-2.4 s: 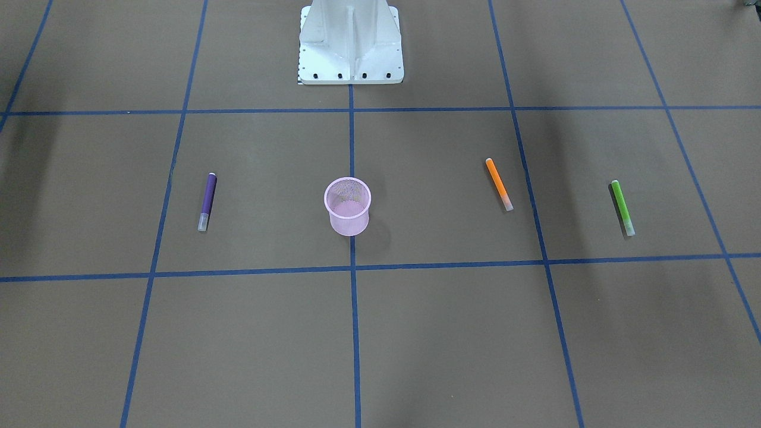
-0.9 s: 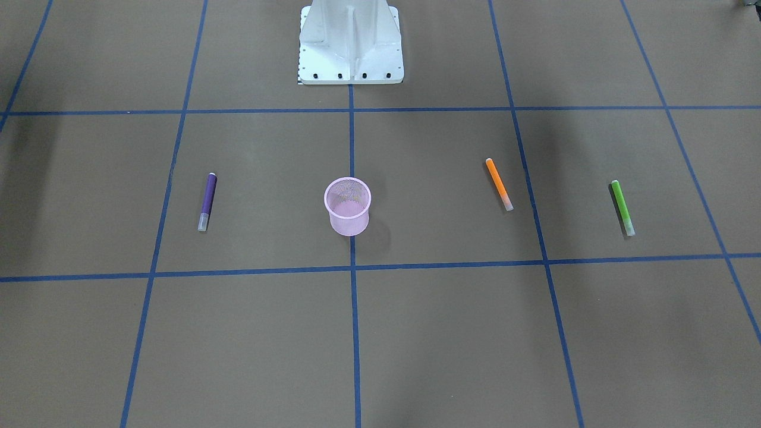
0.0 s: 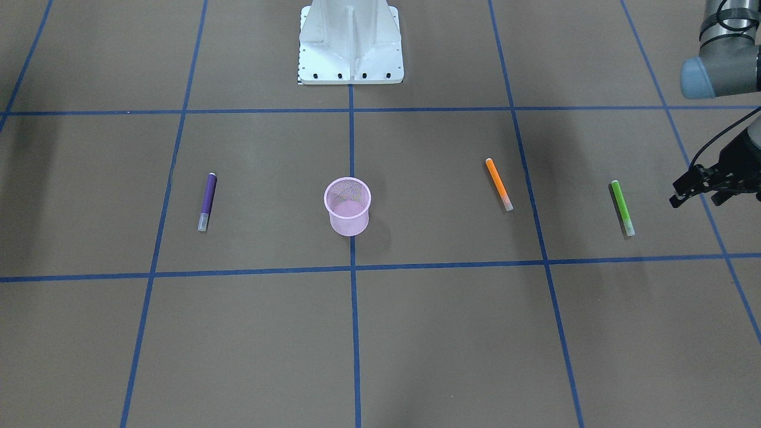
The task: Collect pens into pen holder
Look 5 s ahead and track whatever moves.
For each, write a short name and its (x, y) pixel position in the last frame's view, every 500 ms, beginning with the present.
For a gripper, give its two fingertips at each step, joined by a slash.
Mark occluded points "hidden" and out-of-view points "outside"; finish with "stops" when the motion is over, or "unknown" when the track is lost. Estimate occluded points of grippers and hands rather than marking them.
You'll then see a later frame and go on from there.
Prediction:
robot's left gripper: (709, 204)/(670, 205) (666, 205)/(627, 207) (648, 208)/(611, 208) (644, 215)/(610, 216) (643, 217)/(611, 217) (642, 218)/(614, 218) (640, 218)/(615, 218) (639, 218)/(616, 219) (636, 218)/(614, 218) (633, 218)/(614, 218) (627, 218)/(619, 218)

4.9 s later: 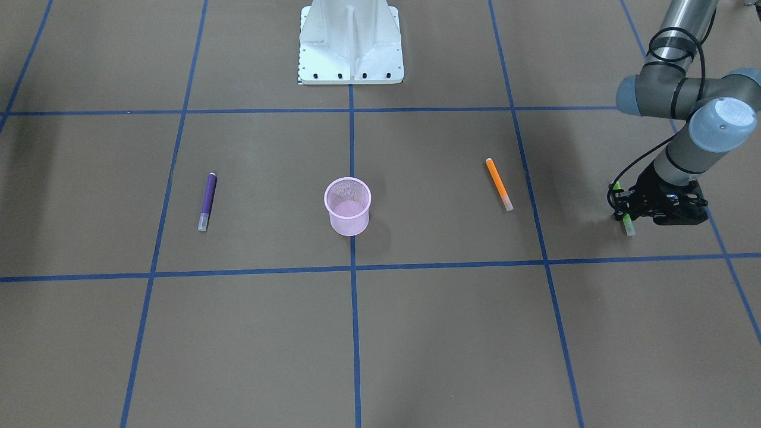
green pen: (622, 208) (623, 211) (625, 214) (620, 220) (604, 231) (587, 242) (575, 248) (567, 250) (558, 252) (545, 254) (529, 254)
robot's left gripper: (629, 218)/(617, 218) (624, 218)/(617, 217) (624, 220)/(617, 220) (624, 232)/(615, 231) (605, 249)/(595, 247) (592, 255)/(581, 253) (583, 262)/(573, 260) (577, 265)/(567, 263) (574, 264)/(564, 262) (537, 263)/(527, 260) (525, 264)/(515, 261)

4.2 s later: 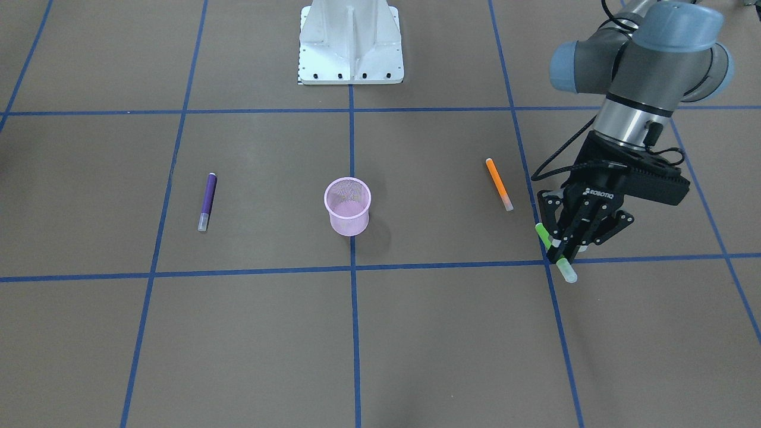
green pen: (555, 253) (540, 254) (524, 254) (517, 255) (517, 256) (518, 258) (518, 258) (518, 258) (518, 257) (504, 250) (469, 232)
robot's left gripper: (564, 264)/(554, 262) (531, 263)/(521, 260) (523, 265)/(513, 262) (522, 266)/(512, 263) (523, 267)/(513, 265) (523, 268)/(513, 266) (523, 269)/(513, 266) (523, 268)/(513, 266) (523, 268)/(513, 265) (523, 267)/(513, 264) (502, 255)/(491, 251)

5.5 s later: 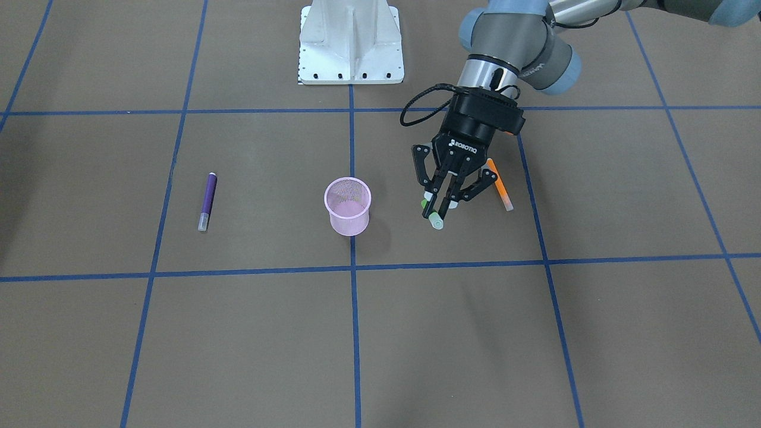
green pen: (433, 214) (382, 198) (337, 185) (340, 194) (342, 203) stops
yellow pen: hidden hidden hidden hidden hidden hidden hidden (75, 296) (173, 261) (217, 242) (261, 223)
robot's left gripper: (437, 223)/(427, 220) (379, 188)/(370, 184) (338, 193)/(329, 189) (341, 205)/(333, 201) (346, 212)/(335, 207) (359, 208)/(317, 188) (397, 216)/(349, 200) (475, 201)/(423, 195) (520, 186)/(471, 192) (550, 188)/(504, 193) (557, 195)/(515, 201)
robot's right gripper: outside outside outside outside outside outside outside (79, 299)/(65, 304) (194, 256)/(182, 261) (269, 222)/(259, 227) (289, 212)/(279, 217)

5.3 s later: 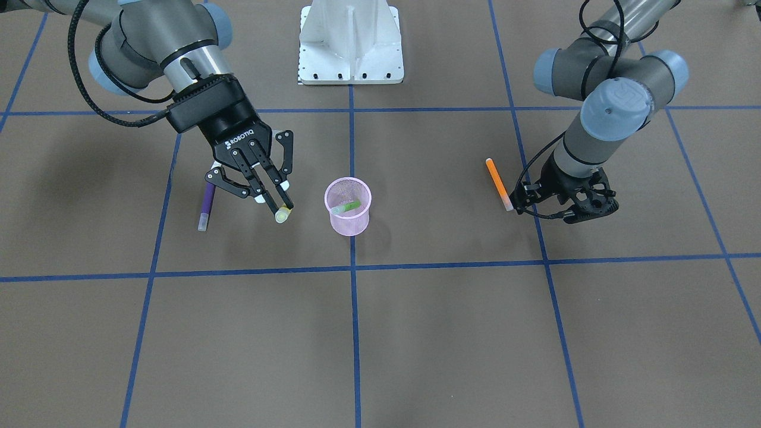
orange pen: (499, 184) (499, 184) (499, 184) (499, 184) (499, 184) (499, 184) (498, 183) (497, 181) (504, 180) (513, 178) (520, 178)
yellow pen: (283, 213) (283, 212) (284, 212) (284, 211) (285, 211) (285, 210) (286, 210) (286, 209) (304, 201) (327, 191) (345, 185)
robot's left gripper: (558, 201)/(518, 210) (534, 197)/(500, 206) (523, 194)/(497, 201) (515, 193)/(496, 198) (513, 192)/(495, 197) (511, 193)/(497, 196) (507, 192)/(495, 195) (503, 190)/(496, 192) (513, 179)/(506, 180) (524, 184)/(516, 185) (528, 187)/(520, 189)
robot's right gripper: (293, 210)/(283, 216) (294, 210)/(284, 215) (293, 210)/(284, 215) (293, 210)/(284, 215) (295, 209)/(285, 215) (295, 209)/(285, 214) (295, 208)/(286, 213) (295, 207)/(286, 213) (306, 201)/(297, 206) (341, 182)/(333, 187) (350, 187)/(342, 191)

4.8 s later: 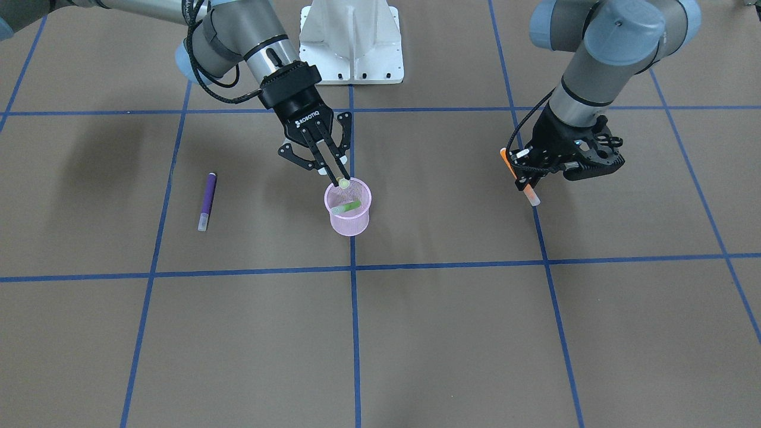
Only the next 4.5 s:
orange pen: (520, 177) (521, 179) (521, 183) (520, 189) (519, 195) (509, 201) (468, 203) (409, 203) (391, 207) (376, 210)
yellow pen: (344, 183) (348, 189) (350, 195) (349, 201) (348, 206) stops
robot's left gripper: (527, 186)/(519, 188) (529, 189)/(521, 191) (529, 191)/(522, 192) (528, 192)/(521, 194) (529, 202)/(521, 204) (521, 212)/(511, 211) (472, 207)/(462, 204) (406, 212)/(397, 208) (381, 210)/(372, 206) (377, 218)/(368, 215)
robot's right gripper: (349, 183)/(341, 188) (351, 192)/(343, 196) (362, 194)/(354, 198) (376, 182)/(339, 203) (378, 171)/(335, 196) (315, 193)/(266, 210) (221, 210)/(170, 214) (197, 227)/(149, 223) (212, 223)/(166, 220) (220, 220)/(176, 217)

